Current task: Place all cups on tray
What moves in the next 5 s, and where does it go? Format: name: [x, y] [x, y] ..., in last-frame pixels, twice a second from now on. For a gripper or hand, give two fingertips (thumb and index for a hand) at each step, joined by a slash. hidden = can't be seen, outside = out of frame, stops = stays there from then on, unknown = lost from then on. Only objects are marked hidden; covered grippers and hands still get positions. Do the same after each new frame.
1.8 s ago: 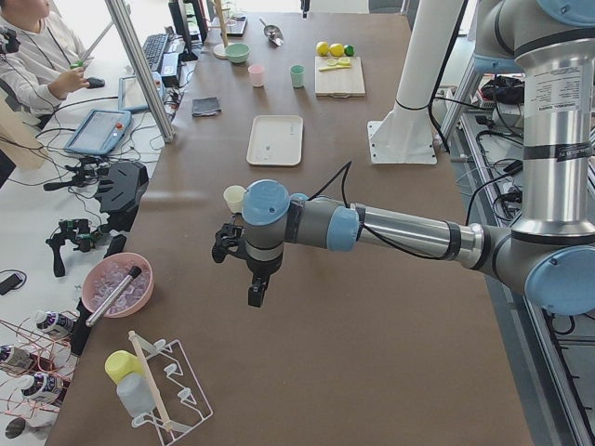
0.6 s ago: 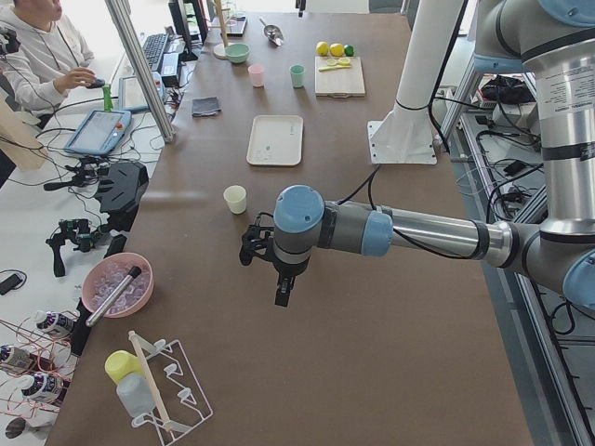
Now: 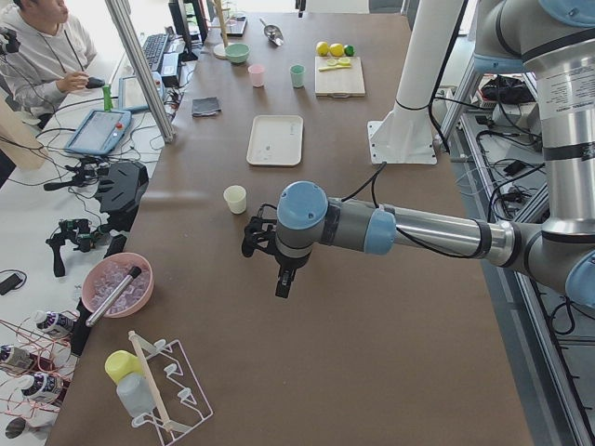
green cup: [297, 76] [297, 76] [297, 76] [297, 76] [297, 76] [297, 76] [296, 77] [293, 84] [288, 96] [286, 104] [286, 109]
blue cup: hidden hidden hidden hidden hidden hidden hidden hidden [298, 207] [296, 200] [291, 188]
human hand on the left: [83, 75]/[88, 81] [76, 72]/[81, 76] [69, 89]/[71, 93] [67, 91]/[70, 96] [68, 87]/[71, 93] [63, 85]/[68, 93] [59, 88]/[64, 99] [52, 98]/[57, 109] [42, 113]/[46, 125] [38, 120]/[42, 131] [38, 120]/[42, 131]
robot's left gripper: [283, 290]/[292, 258] [283, 289]/[292, 257] [284, 290]/[292, 257] [283, 290]/[292, 257] [282, 290]/[292, 258] [283, 290]/[292, 258] [280, 280]/[287, 248] [281, 240]/[284, 214] [290, 221]/[292, 198] [290, 221]/[292, 202] [293, 219]/[294, 207]
robot's right gripper: [300, 22]/[296, 14] [298, 27]/[294, 20] [294, 47]/[291, 42] [294, 61]/[292, 56] [296, 70]/[294, 64] [297, 75]/[296, 71] [297, 75]/[297, 75] [290, 81]/[290, 81] [284, 93]/[283, 93] [285, 103]/[285, 102] [286, 106]/[286, 106]

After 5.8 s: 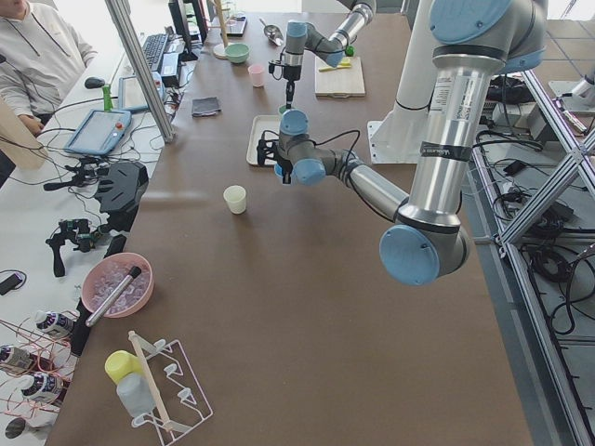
pink cup: [257, 75] [257, 75] [257, 75] [257, 75] [257, 75] [257, 75] [256, 77] [255, 82] [261, 92] [267, 102] hidden
blue cup: [284, 169] [284, 158] [284, 148] stops
pale yellow cup: [235, 199] [235, 199] [235, 199] [235, 199] [235, 199] [235, 199] [235, 199] [235, 199] [236, 195] [238, 191] [245, 177]
robot's left gripper: [285, 180]/[285, 179] [277, 150]/[277, 150] [280, 148]/[280, 147] [275, 153]/[276, 139] [264, 159]/[265, 139] [255, 165]/[257, 146] [235, 187]/[242, 168] [227, 208]/[234, 190] [231, 212]/[236, 197] [236, 202]/[237, 199] [235, 167]/[235, 167]
robot's right gripper: [288, 111]/[288, 110] [282, 104]/[283, 98] [272, 82]/[272, 75] [262, 71]/[262, 62] [255, 71]/[256, 62] [256, 73]/[257, 67] [259, 74]/[259, 74] [256, 79]/[256, 79] [264, 93]/[265, 93] [269, 101]/[269, 101] [272, 107]/[272, 107]

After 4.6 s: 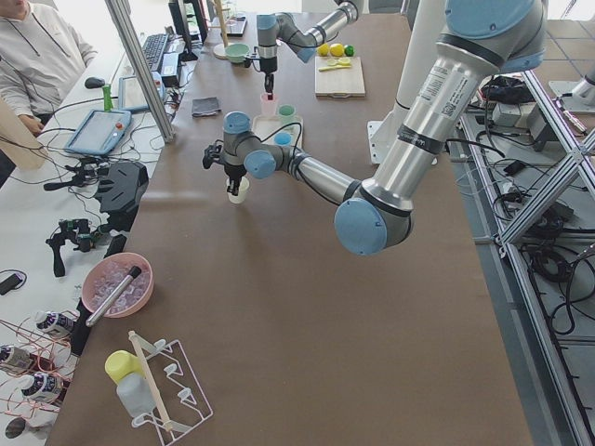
pale yellow cup: [238, 190] [247, 172] [256, 155] [263, 141] stops
robot's left gripper: [235, 194]/[235, 194] [239, 159]/[239, 159] [258, 145]/[258, 145] [263, 142]/[264, 141] [234, 157]/[239, 142] [213, 202]/[224, 183] [211, 244]/[224, 220] [236, 269]/[247, 243] [239, 285]/[248, 258] [237, 293]/[245, 264] [240, 296]/[247, 267]
robot's right gripper: [270, 103]/[270, 102] [271, 108]/[272, 107] [264, 105]/[266, 99] [256, 90]/[260, 84] [254, 78]/[258, 72] [258, 52]/[259, 46] [272, 31]/[271, 25] [278, 23]/[277, 16] stops

